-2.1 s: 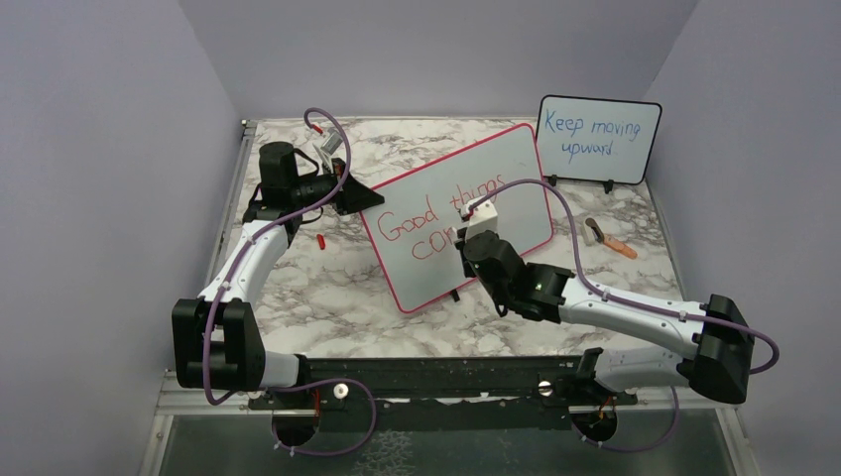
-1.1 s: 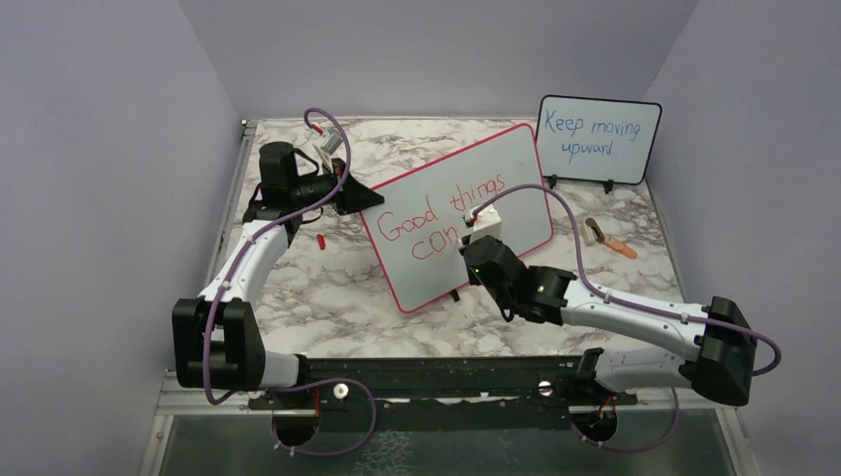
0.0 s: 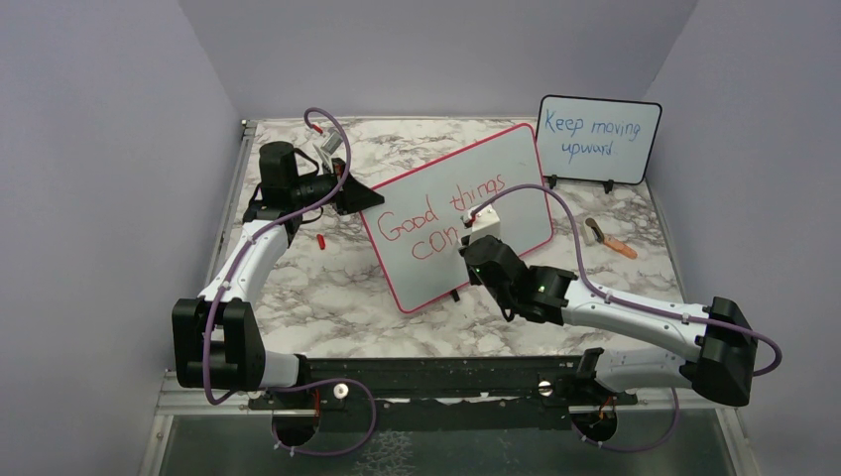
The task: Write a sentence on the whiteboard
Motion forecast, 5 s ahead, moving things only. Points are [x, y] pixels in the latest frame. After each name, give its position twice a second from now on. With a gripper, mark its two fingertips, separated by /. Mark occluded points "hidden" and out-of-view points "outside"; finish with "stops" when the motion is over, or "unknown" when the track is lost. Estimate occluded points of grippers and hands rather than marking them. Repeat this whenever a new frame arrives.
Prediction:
white marker: [465, 246] [464, 242] [465, 238] [468, 237] [471, 237] [472, 238] [477, 236] [479, 230] stops
robot's right gripper: [468, 252]/[472, 251] [467, 249]/[471, 247] [467, 241]/[471, 239] [472, 237]/[476, 236] [473, 246]/[477, 245] [474, 246]/[478, 245] [477, 241]/[481, 240] [479, 232]/[483, 231] stops

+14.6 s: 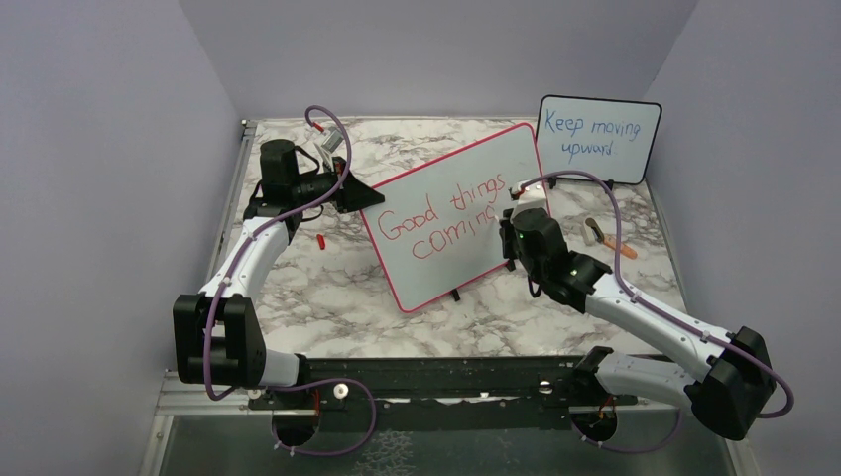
white marker: [505, 224] [505, 223] [504, 222] [504, 221] [503, 220] [506, 227] [509, 237] [507, 240] [502, 243] [515, 230] [516, 224]
robot's right gripper: [504, 228]/[508, 228] [504, 227]/[507, 227] [503, 227]/[507, 227] [503, 225]/[507, 225] [502, 224]/[506, 223] [504, 232]/[507, 232] [505, 243]/[509, 242] [502, 249]/[505, 248] [497, 247]/[501, 246] [512, 232]/[515, 232] [516, 222]/[519, 222]

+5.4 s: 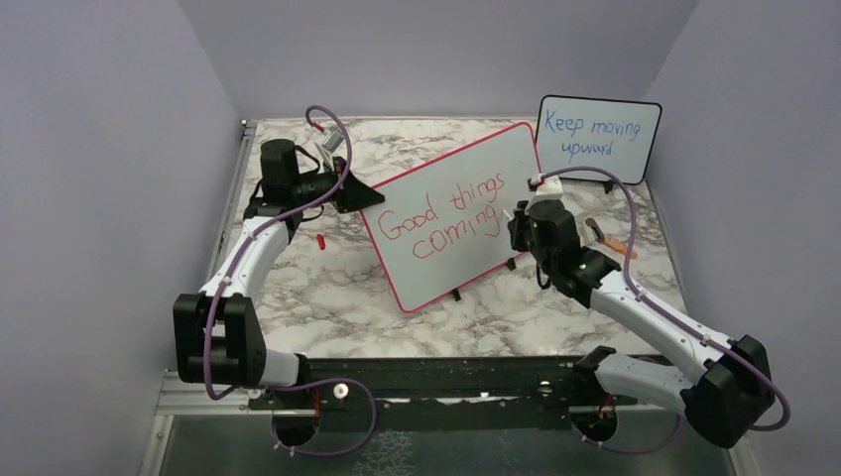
white marker: [514, 221] [522, 221] [541, 220] [560, 221] [573, 223] [574, 224] [572, 224] [569, 224] [546, 225] [513, 226] [465, 232]
red marker cap: [321, 242] [321, 242] [321, 242] [321, 242] [321, 242] [321, 242] [321, 241] [322, 239] [320, 231] [315, 213] [327, 196]
robot's left gripper: [383, 196]/[383, 196] [383, 196]/[383, 196] [378, 191]/[386, 195] [328, 166]/[362, 169] [286, 220]/[323, 207] [306, 248]/[321, 242] [317, 240]/[323, 238] [320, 238]/[323, 237] [320, 239]/[320, 239] [316, 211]/[316, 211] [328, 194]/[328, 194]
robot's right gripper: [512, 223]/[516, 222] [519, 223]/[522, 222] [540, 219]/[544, 219] [561, 220]/[565, 219] [570, 221]/[574, 221] [571, 222]/[575, 222] [571, 222]/[575, 222] [567, 223]/[571, 222] [547, 227]/[551, 226] [511, 227]/[515, 225] [465, 229]/[467, 226]

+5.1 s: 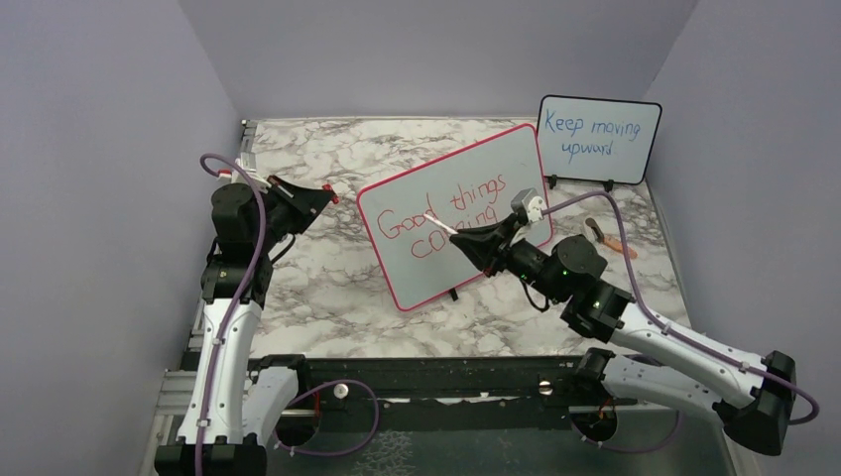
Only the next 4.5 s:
white marker: [455, 234] [431, 240] [411, 242] [408, 233] [409, 231] [407, 230] [408, 229] [413, 230] [437, 228] [500, 250]
red marker cap: [330, 193] [348, 189] [364, 186] [372, 190] [377, 191] [383, 195] [389, 196] [394, 199] [418, 199] [488, 226]
robot's left gripper: [332, 191]/[332, 191] [354, 182]/[354, 182] [363, 185]/[363, 185] [373, 187]/[373, 187] [377, 188]/[377, 188] [385, 194]/[385, 194] [389, 195]/[389, 195] [396, 199]/[396, 199] [399, 210]/[400, 209] [368, 227]/[386, 218]
robot's right gripper: [454, 233]/[456, 230] [420, 242]/[423, 239] [406, 240]/[409, 237] [402, 233]/[405, 230] [403, 230]/[407, 227] [402, 227]/[406, 224] [401, 223]/[405, 221] [409, 226]/[413, 224] [422, 234]/[425, 232] [490, 240]/[493, 240]

